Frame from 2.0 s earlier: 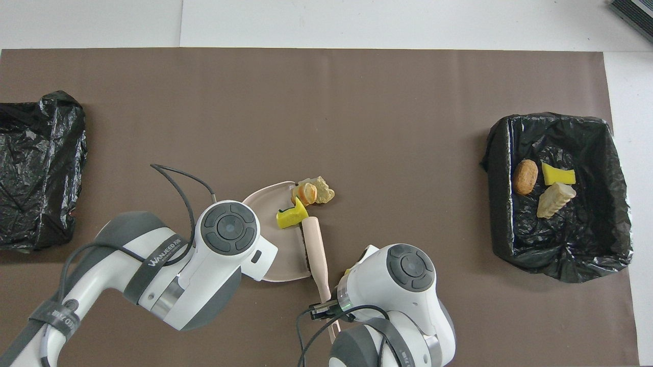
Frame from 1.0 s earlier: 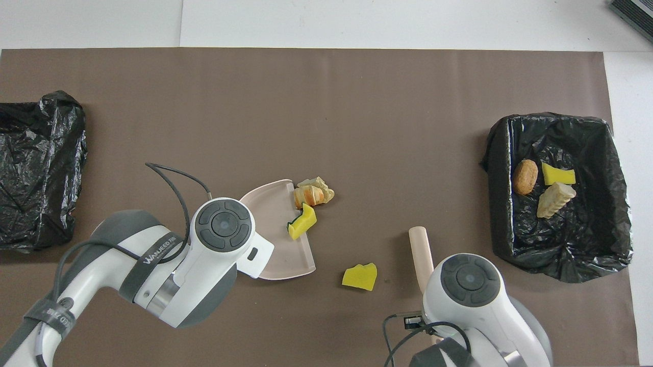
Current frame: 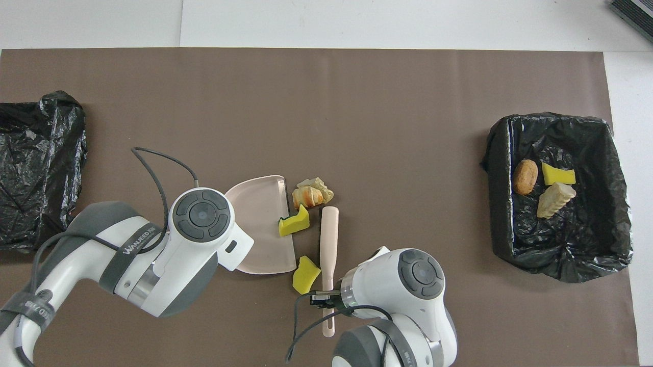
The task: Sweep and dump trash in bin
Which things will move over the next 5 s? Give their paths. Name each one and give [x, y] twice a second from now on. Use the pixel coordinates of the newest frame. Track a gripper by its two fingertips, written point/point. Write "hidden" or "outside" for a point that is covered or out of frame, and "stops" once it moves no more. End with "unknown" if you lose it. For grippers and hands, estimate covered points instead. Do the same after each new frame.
beige dustpan: [249, 227] [250, 227] [250, 227] [248, 229] [247, 231] [246, 232] [244, 234] [239, 234] [236, 232] [234, 231] [231, 229]
beige hand brush: [329, 271] [350, 279] [356, 303] [324, 291] [299, 264] [354, 231] [379, 208] [348, 226] [309, 256] [290, 263] [316, 272]
notched yellow sponge piece: [294, 221] [294, 221] [294, 220] [291, 223] [276, 217] [272, 213] [268, 211] [257, 213] [239, 213] [228, 213] [225, 212]
yellow sponge chunk: [305, 274] [307, 274] [308, 274] [305, 273] [259, 251] [259, 252] [256, 254] [251, 254] [242, 255] [236, 258] [235, 254]
orange striped bread piece: [307, 197] [303, 193] [300, 191] [300, 192] [298, 190] [298, 192] [298, 193] [284, 196] [262, 197] [256, 193] [255, 190]
pale pastry piece: [318, 190] [320, 190] [321, 190] [321, 190] [321, 190] [321, 190] [321, 190] [301, 203] [265, 218] [247, 219] [247, 215]
robot's left gripper: [202, 239]/[200, 225] [202, 237]/[201, 223] [202, 235]/[201, 221] [199, 236]/[199, 222] [197, 237]/[197, 223] [196, 237]/[197, 223] [193, 240]/[193, 226] [188, 241]/[188, 227] [183, 240]/[183, 226] stops
robot's right gripper: [332, 304]/[322, 304] [335, 292]/[324, 292] [358, 344]/[346, 341] [321, 325]/[311, 322] [298, 296]/[288, 296] [354, 281]/[343, 283] [414, 217]/[404, 222] [362, 250]/[354, 256] [324, 289]/[315, 293] [300, 293]/[290, 297] [336, 305]/[325, 310]

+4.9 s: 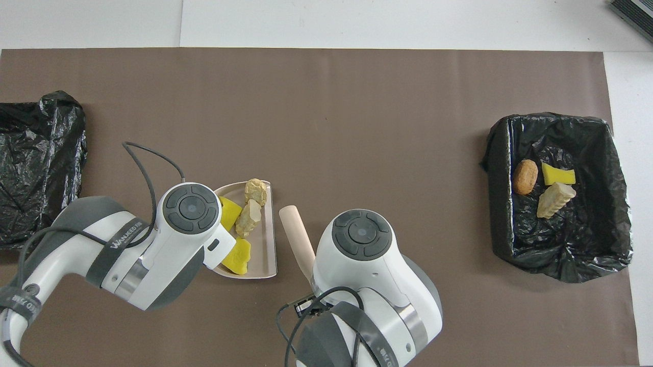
beige dustpan: [233, 230] [214, 214] [146, 181] [51, 173] [0, 168] hidden hidden hidden hidden hidden hidden
beige hand brush: [311, 272] [352, 272] [349, 295] [343, 303] [338, 305] stops
notched yellow sponge piece: [227, 213] [207, 198] [145, 167] hidden hidden hidden hidden hidden hidden [0, 157] [0, 152]
yellow sponge chunk: [236, 256] [219, 239] [161, 211] hidden hidden hidden hidden hidden hidden [12, 190] [12, 192]
orange striped bread piece: [256, 192] [237, 173] [165, 134] [58, 127] [0, 123] hidden hidden hidden hidden [28, 167] [28, 167]
pale pastry piece: [248, 216] [231, 199] [171, 165] hidden hidden hidden hidden hidden hidden [0, 182] [0, 180]
robot's left gripper: [181, 239]/[181, 225] [165, 223]/[165, 209] [80, 197]/[78, 181] outside outside outside outside outside outside outside outside
robot's right gripper: [331, 305]/[320, 310] [371, 298]/[359, 300] [361, 333]/[349, 334] [350, 347]/[339, 347] [345, 338]/[334, 338] [345, 336]/[331, 336] [359, 323]/[320, 325] [384, 266]/[344, 266] [440, 213]/[399, 209] [512, 188]/[464, 185] [599, 192]/[541, 186]

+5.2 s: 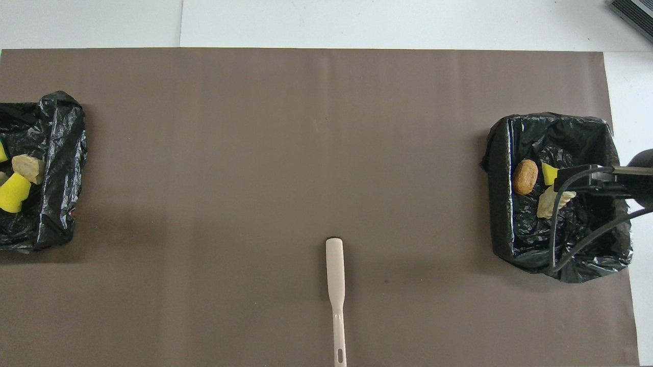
beige dustpan: hidden [0, 124] [135, 129] [262, 146] [323, 144] [332, 141] stops
robot's left gripper: outside outside [78, 140]/[74, 125] [225, 177]/[216, 167] [321, 181]/[308, 179] [338, 175]/[325, 175] [346, 174]/[320, 175] [323, 159]/[282, 158] [193, 159]/[145, 152] [82, 180]/[24, 166] [71, 182]/[13, 167]
robot's right gripper: [617, 190]/[559, 184] [631, 187]/[574, 188] [634, 188]/[577, 189] [633, 186]/[577, 191] [637, 186]/[580, 191] outside/[603, 195] outside/[599, 193] stops

